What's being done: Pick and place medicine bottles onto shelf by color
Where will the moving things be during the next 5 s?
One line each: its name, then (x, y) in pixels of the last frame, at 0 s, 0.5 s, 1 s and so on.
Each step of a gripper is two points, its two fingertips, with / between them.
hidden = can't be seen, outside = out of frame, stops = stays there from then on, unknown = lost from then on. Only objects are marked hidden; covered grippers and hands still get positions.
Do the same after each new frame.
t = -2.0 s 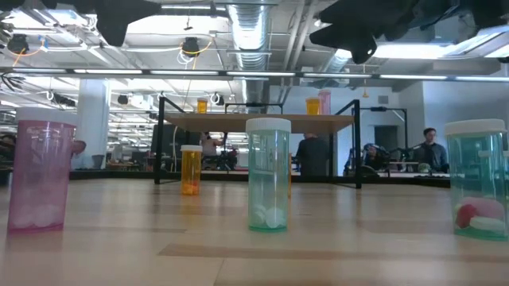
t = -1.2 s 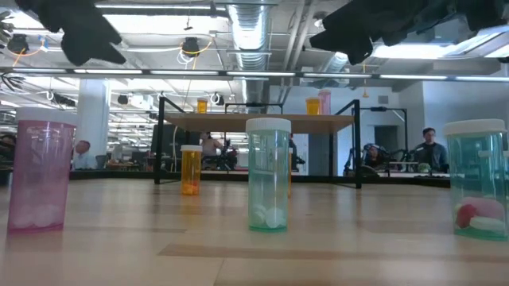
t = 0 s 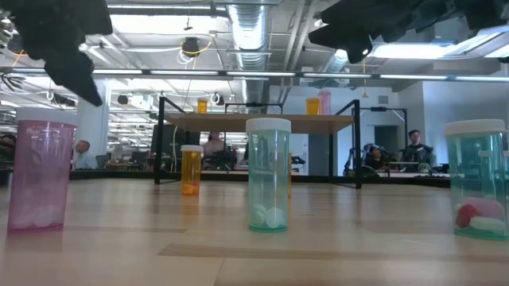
pink pill bottle: hidden hidden hidden hidden (64, 149) (147, 68) (189, 71) (190, 83) (191, 95) (192, 102) (192, 101)
robot's left gripper: (101, 104)/(95, 92) (78, 131)/(72, 126) (62, 150)/(54, 154) (63, 160)/(57, 163) (73, 150)/(71, 149) (145, 66)/(145, 62) (186, 67)/(188, 65) (188, 100)/(190, 98) (190, 100)/(193, 97) (186, 93)/(191, 91) (190, 41)/(194, 32)

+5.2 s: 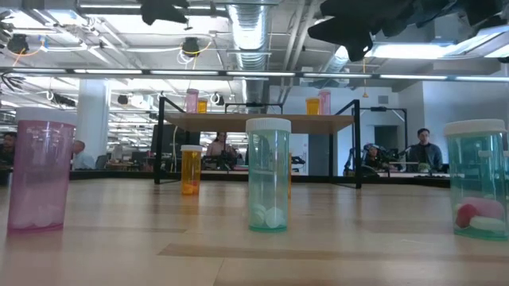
small green pill bottle: (491, 176) (491, 176) (491, 176) (491, 176) (491, 176) (491, 176) (459, 141) (363, 71) (297, 63) (289, 94) (290, 105)
robot's left gripper: (185, 23)/(186, 10) (173, 17)/outside (168, 19)/outside stops
robot's right gripper: (321, 11)/(309, 35) (356, 61)/(347, 78) (469, 106)/(460, 115) (481, 121)/(482, 132) (493, 151)/(493, 156) (496, 165)/(496, 168) (480, 145)/(479, 150) (349, 41)/(351, 52) (294, 52)/(298, 59) (287, 87)/(289, 91) (290, 97)/(293, 100)

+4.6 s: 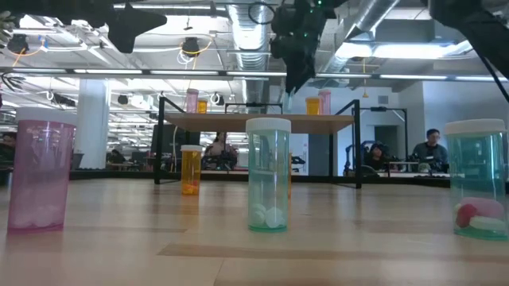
robot's right gripper: (288, 93)/(291, 96) (289, 99)/(292, 102) (289, 102)/(292, 105) (288, 101)/(292, 105) (297, 91)/(302, 96) (301, 29)/(304, 37) (317, 14)/(317, 24) (387, 29)/(377, 46) (350, 77)/(344, 89) (389, 77)/(368, 99) (462, 56)/(420, 88)

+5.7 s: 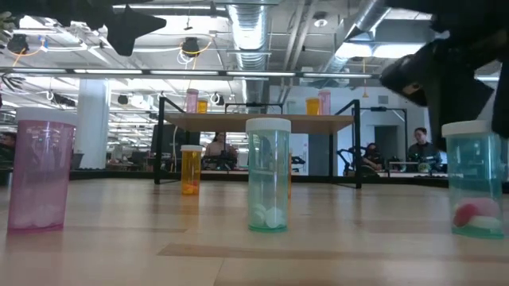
green bottle with colorful pills: (474, 179) (471, 170) (409, 119) (303, 51) (295, 85) (293, 102) stops
robot's left gripper: (165, 23)/(155, 0) (165, 23)/(155, 1) (165, 23)/(155, 1) (165, 23)/(155, 0) (165, 24)/(155, 2) (165, 24)/(155, 2) (165, 24)/(155, 2) (165, 24)/(155, 2) (164, 29)/(154, 7) (165, 27)/(155, 5) (170, 49)/(159, 28)
robot's right gripper: (490, 135)/(434, 149) (483, 139)/(442, 149) (408, 81)/(383, 94) (300, 37)/(298, 43) (292, 79)/(293, 82) (290, 97)/(291, 99) (291, 94)/(294, 98) (295, 66)/(298, 72) (338, 24)/(333, 39) (443, 40)/(423, 62) (369, 74)/(360, 82)

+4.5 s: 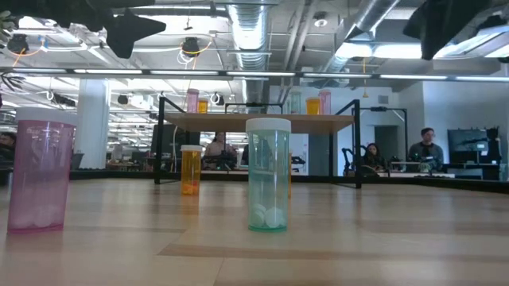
orange pill bottle: (191, 170) (191, 170) (191, 170) (191, 170) (191, 170) (193, 164) (212, 76) (218, 71) (222, 86) (225, 101) (225, 105)
robot's left gripper: (165, 27)/(155, 5) (170, 49)/(159, 28) (188, 104)/(177, 93) (195, 151)/(186, 149) (199, 154)/(193, 153) (199, 148)/(197, 147) (211, 72)/(211, 67) (215, 38)/(218, 34) (222, 74)/(226, 73) (223, 101)/(227, 100) (222, 105)/(228, 104)
robot's right gripper: (443, 40)/(423, 62) (369, 74)/(360, 82) (355, 61)/(346, 71) (354, 57)/(344, 68) (355, 55)/(345, 67) (355, 55)/(345, 67) (354, 54)/(344, 66) (352, 52)/(342, 64) (343, 52)/(335, 64) stops

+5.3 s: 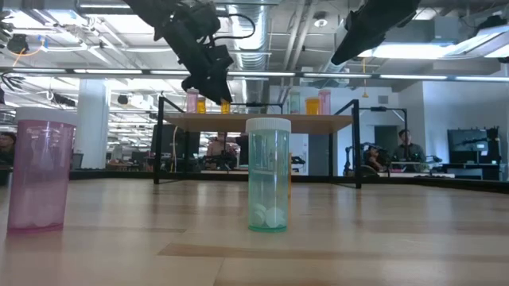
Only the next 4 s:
orange pill bottle: (282, 176) (282, 176) (282, 176) (282, 176) (282, 176) (271, 157) (254, 126) (237, 96) (233, 72)
robot's left gripper: (220, 103)/(227, 101) (220, 80)/(227, 77) (205, 23)/(209, 13) (181, 5)/outside (183, 19)/(179, 3) stops
robot's right gripper: (342, 52)/(334, 64) (342, 52)/(334, 64) (332, 37)/(323, 52) (317, 69)/(311, 83) (286, 131)/(288, 140) (277, 157)/(281, 163) (273, 150)/(275, 154) (245, 102)/(247, 110) (230, 46)/(234, 53)

